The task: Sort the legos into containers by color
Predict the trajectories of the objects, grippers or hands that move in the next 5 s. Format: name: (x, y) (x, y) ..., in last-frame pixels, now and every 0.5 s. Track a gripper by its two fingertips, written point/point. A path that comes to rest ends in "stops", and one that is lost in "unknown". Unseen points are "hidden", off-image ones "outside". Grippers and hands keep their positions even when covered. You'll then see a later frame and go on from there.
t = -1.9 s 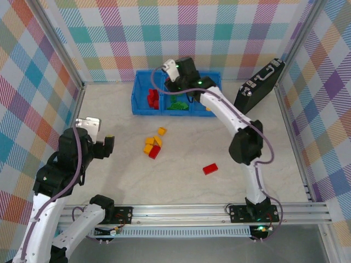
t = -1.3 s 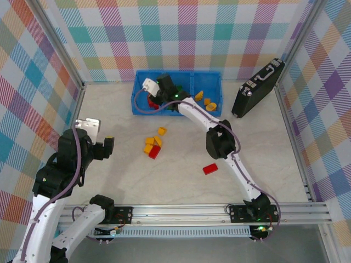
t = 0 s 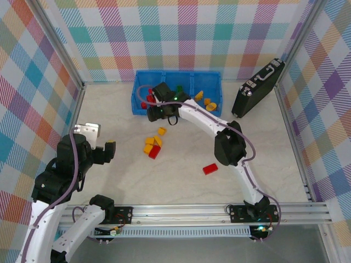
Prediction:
yellow square lego: (162, 131) (162, 131) (164, 133) (171, 139) (174, 141) (175, 142) hidden hidden (199, 102) stops
robot's left gripper: (86, 138)/(110, 141) (87, 139)/(111, 142) (87, 139)/(111, 142) (86, 139)/(110, 143) (86, 139)/(111, 143) (85, 140)/(110, 143) (85, 140)/(110, 144) (98, 141)/(120, 143) (120, 142)/(138, 139) (120, 139)/(139, 136) (119, 133)/(139, 133)
robot's right gripper: (152, 116)/(164, 112) (156, 128)/(169, 126) (159, 130)/(167, 129) (168, 137)/(174, 135) (169, 135)/(182, 132) (170, 139)/(182, 139) (175, 141)/(181, 141) (204, 99)/(210, 99) (198, 94)/(206, 91) (203, 106)/(216, 104) (211, 150)/(225, 157)

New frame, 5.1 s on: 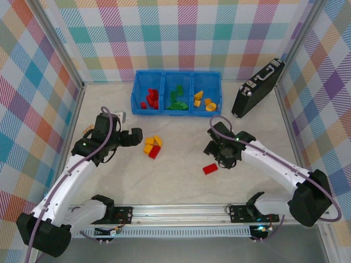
long red lego brick: (210, 169) (210, 169) (212, 172) (213, 174) hidden hidden hidden (147, 107) stops
robot's left gripper: (118, 133)/(138, 133) (116, 133)/(136, 133) (115, 133)/(135, 133) (109, 133)/(130, 134) (97, 135)/(120, 135) (91, 132)/(115, 132) (90, 132)/(114, 132) (91, 133)/(115, 133) stops
robot's right gripper: (210, 152)/(223, 161) (210, 160)/(220, 172) (209, 169)/(216, 177) (199, 151)/(205, 154) (154, 90)/(159, 88) (145, 99)/(151, 90) (148, 104)/(157, 94) (157, 133)/(167, 126) (156, 146)/(165, 140) (156, 143)/(162, 140) (161, 141)/(164, 139)

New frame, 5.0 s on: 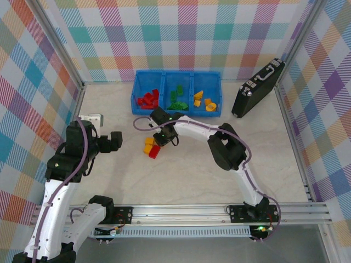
yellow sloped lego: (157, 142) hidden hidden (201, 108) stops
robot's left gripper: (92, 134)/(116, 134) (103, 141)/(124, 140) (111, 143)/(132, 141) (131, 142)/(149, 144) (144, 155)/(161, 159) (147, 159)/(163, 162) (149, 157)/(163, 159) (148, 155)/(163, 159) (153, 154)/(163, 156) (152, 147)/(158, 148) (152, 139)/(157, 140)
robot's right gripper: (160, 142)/(164, 139) (198, 102)/(202, 100) (200, 97)/(205, 95) (198, 94)/(205, 90) (199, 85)/(207, 82) (199, 85)/(208, 82) (200, 82)/(209, 78) (199, 84)/(208, 80) (198, 84)/(207, 80) (198, 85)/(206, 81) (197, 86)/(205, 83)

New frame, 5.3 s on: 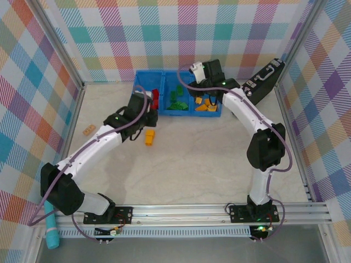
yellow square lego: (150, 133) hidden hidden hidden hidden hidden hidden hidden hidden (202, 97) hidden
yellow square lego: (149, 141) (149, 141) (149, 141) (149, 141) (150, 140) (154, 141) (158, 141) stops
robot's left gripper: (147, 114)/(153, 114) (141, 89)/(146, 89) (143, 89)/(153, 88) (136, 77)/(150, 76) (99, 65)/(119, 63) (85, 80)/(109, 81) (81, 84)/(106, 85) (102, 110)/(123, 112) (121, 128)/(139, 128) (143, 139)/(158, 140) (142, 128)/(158, 129)
robot's right gripper: (190, 88)/(198, 84) (158, 115)/(162, 107) (146, 133)/(149, 123) (143, 137)/(146, 127) (145, 136)/(149, 126) (153, 134)/(155, 129) (157, 132)/(159, 128) (184, 90)/(188, 87) (200, 90)/(204, 88) (198, 92)/(204, 89) (192, 101)/(201, 95)

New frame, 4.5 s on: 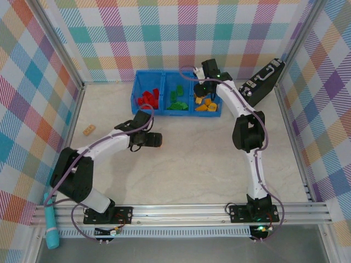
yellow square lego: (202, 97) hidden (197, 103) (197, 103) (197, 103) hidden hidden (197, 103) stops
yellow square lego: (158, 141) (158, 141) (158, 141) hidden hidden hidden hidden hidden (204, 102) stops
robot's left gripper: (143, 139)/(158, 141) (142, 127)/(158, 129) (116, 116)/(135, 114) (113, 118)/(132, 116) (112, 116)/(130, 115) (109, 121)/(127, 120) (107, 132)/(126, 130) (103, 135)/(123, 132) (97, 135)/(118, 130) (106, 135)/(125, 132) (111, 132)/(129, 130)
robot's right gripper: (198, 92)/(204, 89) (191, 101)/(200, 95) (155, 139)/(161, 128) (155, 145)/(161, 135) (156, 144)/(159, 139) (167, 129)/(171, 125) (200, 87)/(206, 84) (203, 95)/(210, 93) (201, 97)/(212, 92) (201, 90)/(215, 84) (213, 112)/(231, 106)

